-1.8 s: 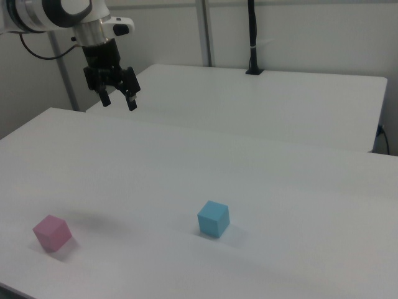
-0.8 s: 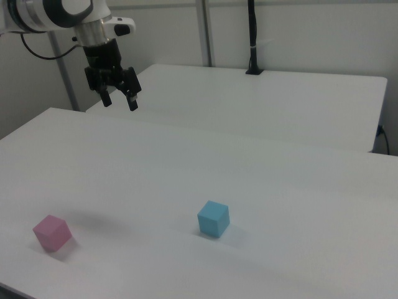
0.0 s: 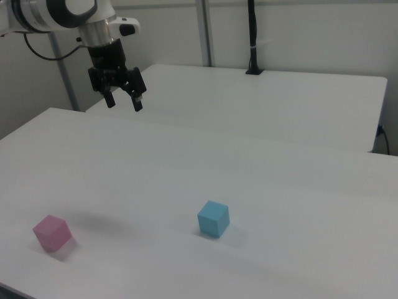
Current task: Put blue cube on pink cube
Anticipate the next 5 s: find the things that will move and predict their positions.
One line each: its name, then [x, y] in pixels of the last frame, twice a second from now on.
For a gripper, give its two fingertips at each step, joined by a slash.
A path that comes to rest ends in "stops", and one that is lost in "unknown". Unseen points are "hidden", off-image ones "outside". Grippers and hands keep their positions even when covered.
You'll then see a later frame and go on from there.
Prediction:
blue cube: [213, 219] [213, 219] [213, 219] [213, 219] [213, 219] [213, 219] [214, 219] [214, 212] [212, 193] [192, 158] [168, 126]
gripper: [138, 110]/[114, 107] [169, 117]/[141, 113] [208, 142]/[178, 137] [220, 149]/[190, 143] [223, 186]/[194, 180] [223, 212]/[195, 205] [229, 219]/[201, 211] [226, 221]/[208, 216] [224, 199]/[206, 194] [213, 134]/[194, 132] [175, 125]/[158, 122]

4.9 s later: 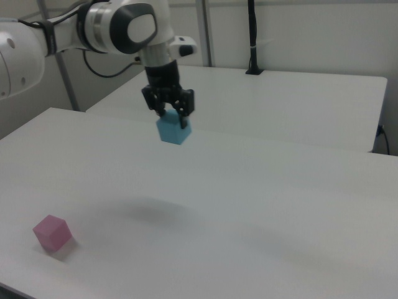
blue cube: [173, 126] [132, 122] [89, 128] [44, 141] [30, 164] [35, 191] [39, 212] [41, 214] [43, 216] stops
gripper: [185, 128]/[167, 125] [130, 118]/[115, 114] [93, 135]/[77, 133] [44, 146]/[28, 145] [36, 151]/[20, 149] [40, 188]/[23, 187] [49, 211]/[32, 209] [50, 209]/[35, 206] [51, 211]/[35, 207] [53, 211]/[31, 206] [41, 170]/[18, 165]

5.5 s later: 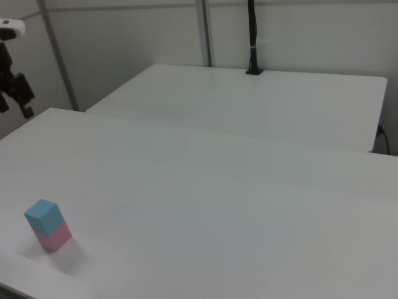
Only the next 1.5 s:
gripper: [29, 116]/[5, 111] [105, 109]/[80, 103] [126, 106]/[99, 101] [129, 107]/[103, 101]

